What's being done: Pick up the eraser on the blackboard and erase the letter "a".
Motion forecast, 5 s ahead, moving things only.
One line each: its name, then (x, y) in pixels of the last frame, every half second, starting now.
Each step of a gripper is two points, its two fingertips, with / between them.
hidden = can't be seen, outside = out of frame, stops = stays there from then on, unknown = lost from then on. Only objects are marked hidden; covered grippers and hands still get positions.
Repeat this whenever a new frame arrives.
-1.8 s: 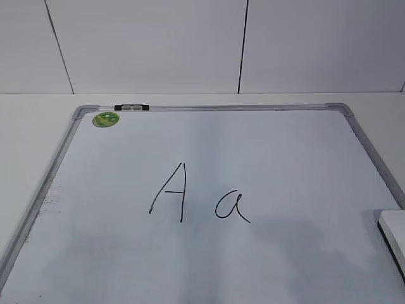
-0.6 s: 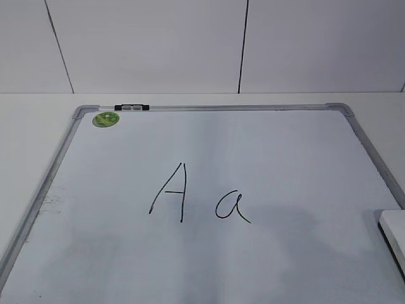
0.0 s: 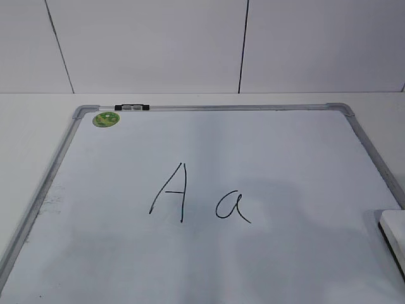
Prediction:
robot's right gripper: outside outside outside outside outside (400, 256)/outside (400, 256)/outside (396, 262)/outside stops

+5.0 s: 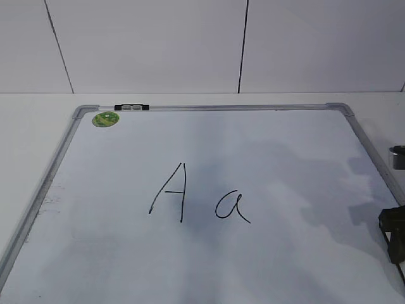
white eraser: (402, 244) (404, 248) (400, 247) (381, 241) (349, 235) (336, 233) (338, 233) (338, 231) (333, 220) (328, 208) (325, 201)
robot's left gripper: outside outside outside outside outside outside outside outside (19, 143)/(35, 142) (31, 154)/(46, 153) (37, 167)/(51, 167)
robot's right gripper: (398, 261)/outside (398, 264)/outside (396, 247)/outside (365, 253)/outside (327, 236)/(365, 221) (311, 240)/(348, 223) (312, 241)/(349, 224) (320, 241)/(356, 222) (326, 243)/(362, 222) (312, 209)/(350, 191) (300, 204)/(337, 188)

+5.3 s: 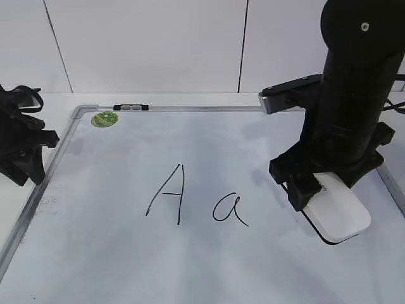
white eraser: (325, 201) (325, 201) (325, 201) (307, 199) (290, 197) (274, 197) (271, 199) (260, 205) (253, 211) (246, 217) (245, 219)
robot's left gripper: (42, 171)/(56, 170) (46, 175)/(59, 174) (50, 175)/(58, 174) (54, 174)/(55, 174) stops
robot's right gripper: (300, 204)/(337, 188) (300, 204)/(337, 188) (300, 204)/(337, 188) (297, 206)/(334, 190) (265, 198)/(298, 184) (255, 202)/(287, 189) (251, 205)/(282, 193) (238, 213)/(269, 198) (223, 224)/(253, 206) (221, 227)/(251, 208) (226, 225)/(256, 205)

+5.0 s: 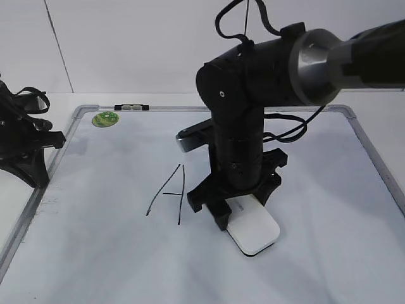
white eraser: (245, 219) (261, 205) (264, 200) (254, 206) (245, 213) (239, 218) (233, 224) (215, 197) (236, 161) (307, 125) (365, 132)
robot's right gripper: (227, 224)/(257, 205) (243, 212)/(274, 196) (246, 205)/(277, 190) (236, 212)/(267, 196) (225, 222)/(255, 203) (218, 227)/(248, 207) (211, 234)/(241, 213) (193, 208)/(223, 189) (217, 166)/(247, 147) (290, 112)/(326, 101) (346, 135)/(385, 131)

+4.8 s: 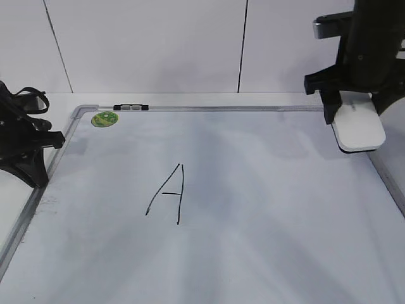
white eraser: (354, 118) (380, 152) (376, 172) (377, 179) (377, 179) (377, 177) (375, 178) stops
robot's left gripper: (54, 174)/(56, 174) (54, 174)/(57, 174) (55, 174)/(58, 174) (55, 174)/(58, 174) (55, 174)/(58, 174) (55, 174)/(58, 174) (55, 174)/(58, 174) (55, 174)/(58, 173) (46, 169)/(63, 168) (40, 119)/(60, 117) (20, 61)/(37, 59)
robot's right gripper: (331, 119)/(370, 113) (359, 153)/(399, 149) (354, 176)/(392, 173) (358, 183)/(395, 180) (357, 182)/(395, 180) (358, 181)/(395, 178) (355, 181)/(392, 178) (352, 176)/(392, 173) (354, 154)/(396, 151) (363, 117)/outside (374, 82)/outside

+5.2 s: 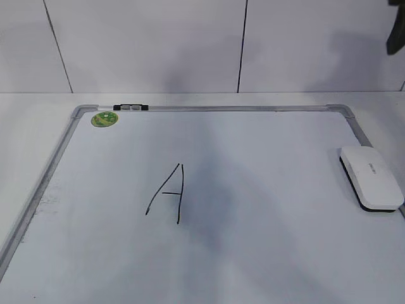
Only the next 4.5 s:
robot's left gripper: (1, 29)/(18, 26) outside stops
robot's right gripper: (393, 51)/outside outside outside stops

